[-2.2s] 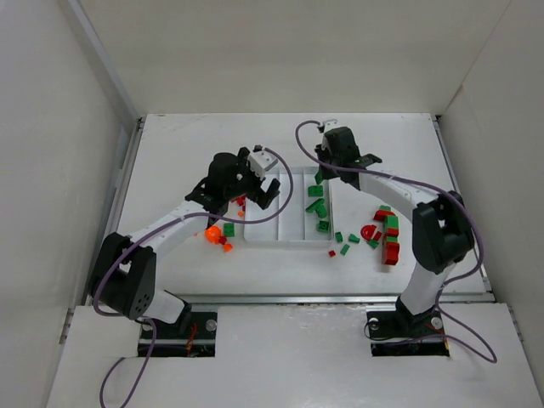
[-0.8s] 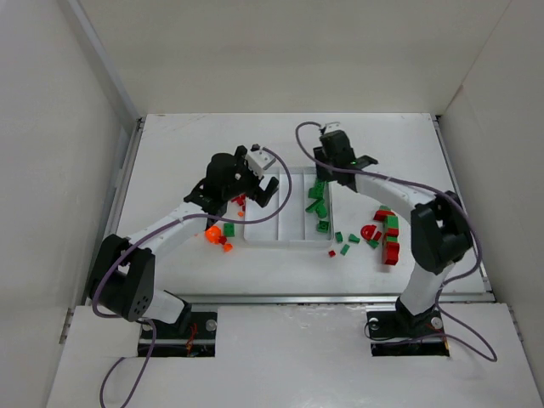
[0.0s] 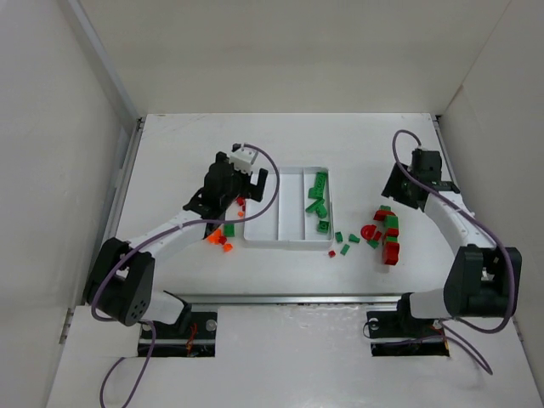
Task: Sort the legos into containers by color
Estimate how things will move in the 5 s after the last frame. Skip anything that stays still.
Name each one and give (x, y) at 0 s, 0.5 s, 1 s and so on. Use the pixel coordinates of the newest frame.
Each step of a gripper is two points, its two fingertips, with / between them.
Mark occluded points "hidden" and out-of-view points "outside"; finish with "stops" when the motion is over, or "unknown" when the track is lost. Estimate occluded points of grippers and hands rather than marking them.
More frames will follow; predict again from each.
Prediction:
curved red brick: (384, 216) (384, 216) (384, 216) (383, 212) (379, 192) (355, 171) (330, 159) hidden hidden hidden (313, 165)
red and green brick stack: (391, 250) (391, 250) (390, 250) (383, 247) (379, 231) (359, 214) (338, 203) (334, 203) (329, 204) (323, 206) (310, 204)
chunky green brick: (391, 221) (391, 221) (391, 221) (389, 218) (385, 199) (363, 181) (341, 170) (336, 171) (333, 172) (328, 174) (317, 174)
chunky green brick: (392, 225) (392, 225) (391, 225) (389, 222) (384, 203) (363, 187) (341, 176) (336, 177) (333, 178) (327, 180) (316, 180)
chunky green brick: (392, 230) (392, 230) (391, 230) (388, 227) (383, 208) (362, 192) (341, 182) (336, 183) (332, 184) (327, 186) (315, 186)
robot's left gripper: (236, 168)/(264, 180) (231, 172)/(260, 183) (231, 172)/(259, 184) (231, 171)/(259, 183) (237, 170)/(264, 186) (286, 156)/(301, 182) (309, 153)/(322, 174) (314, 152)/(327, 166) (320, 155)/(324, 160) (320, 157)/(324, 161) (310, 165)/(315, 169)
robot's right gripper: (382, 192)/(399, 199) (376, 199)/(395, 207) (379, 208)/(394, 213) (381, 210)/(390, 213) (376, 181)/(385, 183) (351, 152)/(361, 153) (327, 143)/(337, 142) (320, 145)/(331, 144) (319, 144)/(329, 144) (322, 144)/(332, 145) (330, 132)/(340, 134)

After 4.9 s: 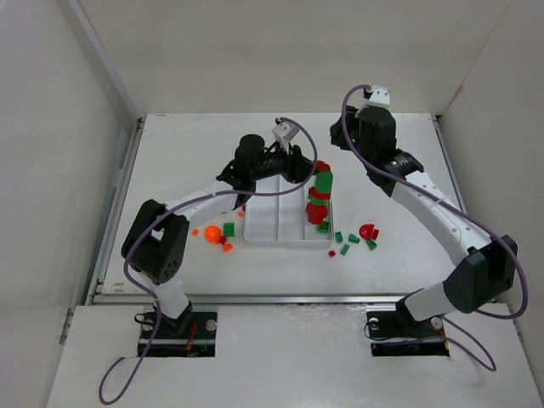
curved red brick: (321, 167) (296, 158) (282, 151) (280, 150) (280, 149) (277, 145) (279, 159) (286, 187) (292, 215) stops
red and green brick stack: (318, 207) (295, 198) (282, 190) (282, 190) (281, 188) (276, 186) (290, 181) (316, 172) (342, 163) (328, 171) (308, 184)
chunky green brick: (325, 176) (301, 167) (287, 159) (286, 159) (284, 158) (280, 157) (296, 153) (325, 143) (354, 134) (332, 143) (311, 157)
chunky green brick: (324, 182) (300, 174) (287, 166) (286, 166) hidden (280, 164) (296, 160) (325, 150) (354, 141) (335, 150) (316, 161)
chunky green brick: (323, 188) (300, 180) (286, 172) (285, 172) hidden hidden hidden hidden (354, 149) (336, 157) hidden
robot's left gripper: (313, 163)/(319, 168) (278, 151)/(284, 155) (274, 150)/(281, 154) (272, 148)/(279, 151) (271, 147)/(279, 150) (272, 146)/(279, 148) (262, 131)/(270, 133) (279, 165)/(284, 172) (289, 188)/(296, 214) (286, 162)/(293, 191) (304, 164)/(298, 195)
robot's right gripper: (333, 127)/(343, 128) (316, 168)/(325, 168) (307, 178)/(328, 176) (284, 169)/(303, 159) (277, 165)/(288, 160) (274, 168)/(281, 165) (298, 149)/(307, 147) (345, 137)/(356, 138) (351, 143)/(362, 143) (330, 154)/(339, 150) (311, 168)/(317, 160)

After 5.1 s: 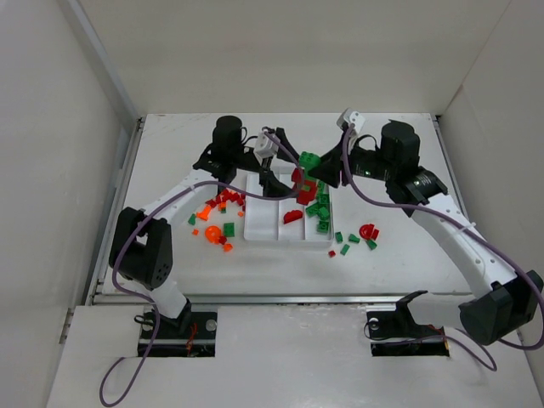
red and green brick stack: (304, 186) (301, 188) (300, 189) (302, 186) (285, 171) (253, 156) hidden (198, 187) (198, 187) hidden hidden
chunky green brick: (308, 159) (302, 162) (300, 161) (310, 150) (327, 133) (319, 138) (304, 148) (293, 158) (282, 175) stops
chunky green brick: (313, 163) (309, 165) (307, 163) (316, 153) (331, 138) (324, 143) (309, 153) (299, 162) (289, 177) stops
chunky green brick: hidden hidden hidden hidden (333, 146) (326, 151) (311, 161) (303, 169) (295, 183) stops
robot's left gripper: (307, 164)/(300, 195) (308, 171)/(305, 182) (306, 173)/(305, 182) (309, 169)/(309, 178) (301, 165)/(303, 172) (207, 148)/(215, 152) (195, 172)/(211, 181) (221, 169)/(237, 185) (274, 159)/(274, 187) (285, 175)/(283, 183) (286, 168)/(286, 176)
robot's right gripper: (308, 171)/(313, 162) (303, 172)/(307, 164) (301, 172)/(305, 164) (307, 162)/(314, 155) (326, 142)/(335, 138) (318, 147)/(327, 143) (304, 157)/(312, 154) (295, 168)/(301, 161) (286, 185)/(289, 177) (285, 189)/(288, 181) (287, 186)/(290, 177)

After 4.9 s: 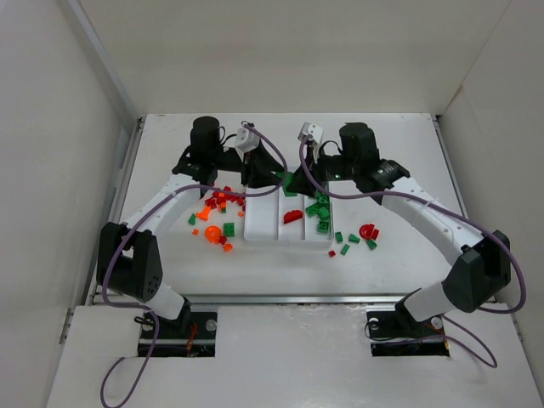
chunky green brick: (281, 178) (294, 170) (306, 162) (309, 171) (309, 177) (309, 177) (309, 177) hidden hidden hidden hidden
chunky green brick: (289, 179) (301, 184) (320, 181) (341, 175) (343, 170) (330, 167) (325, 166) stops
chunky green brick: (295, 185) (307, 186) hidden hidden hidden (336, 167) (332, 165) (332, 163) stops
robot's left gripper: (285, 171)/(285, 180) (295, 165)/(295, 172) (303, 148)/(304, 155) (320, 171)/(323, 177) (322, 172)/(323, 197) (329, 169)/(323, 188) (332, 170)/(327, 181) (337, 173)/(332, 184) (334, 176)/(331, 182) stops
robot's right gripper: (286, 188)/(289, 179) (296, 187)/(300, 179) (319, 186)/(325, 181) (348, 170)/(356, 167) (343, 169)/(351, 164) (328, 169)/(333, 162) (323, 168)/(328, 161) (323, 167)/(329, 160) (324, 165)/(329, 158) (322, 165)/(328, 159) (325, 160)/(332, 154)

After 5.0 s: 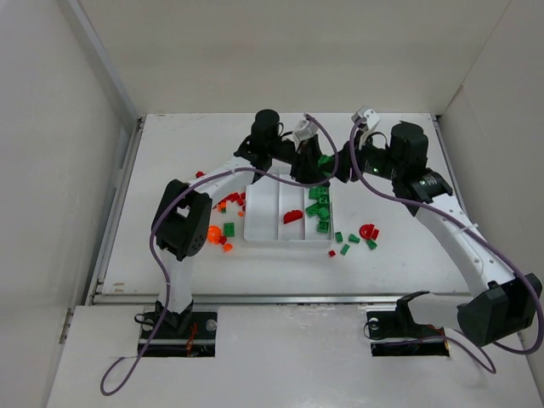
chunky green brick: (324, 162) (316, 165) (302, 156) (298, 163) (309, 191) (317, 215) (316, 222) stops
chunky green brick: (332, 161) (346, 136) (330, 166) (321, 179) stops
robot's left gripper: (333, 176)/(330, 182) (322, 172)/(321, 178) (303, 154)/(307, 159) (293, 159)/(298, 165) (309, 180)/(312, 188) (323, 210)/(322, 225) (327, 199)/(321, 227) (239, 147)/(264, 169) (215, 191)/(245, 199) (220, 191)/(249, 199) (219, 192)/(248, 200)
robot's right gripper: (323, 162)/(330, 156) (342, 133)/(351, 127) (323, 172)/(331, 169) (313, 178)/(325, 174) (331, 162)/(351, 159) (347, 164)/(369, 162) (352, 164)/(375, 161) (353, 206)/(369, 205) (344, 229)/(360, 229) (339, 239)/(354, 238) (346, 241)/(351, 241)

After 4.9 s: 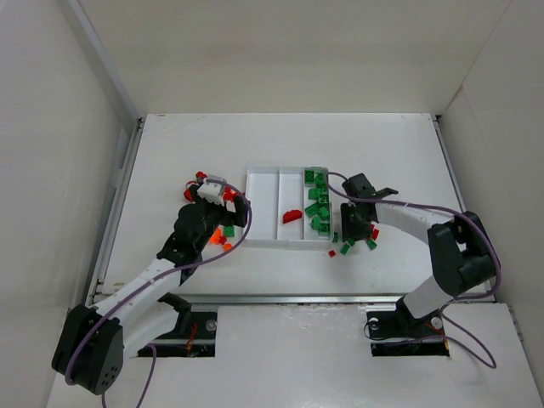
small green wedge brick: (351, 241) (350, 231) (321, 206) (309, 218) stops
thin green brick: (345, 249) (345, 249) (345, 249) (345, 249) (345, 249) (345, 249) (346, 243) (339, 221) (322, 203) stops
robot's right gripper: (343, 240)/(352, 240) (351, 238)/(356, 238) (318, 201)/(324, 201) (311, 197)/(329, 194) (338, 241)/(353, 244) (340, 249)/(352, 252) (345, 248)/(348, 248) (337, 205)/(340, 205) (316, 194)/(333, 192) (339, 213)/(346, 213) (332, 230)/(340, 230)

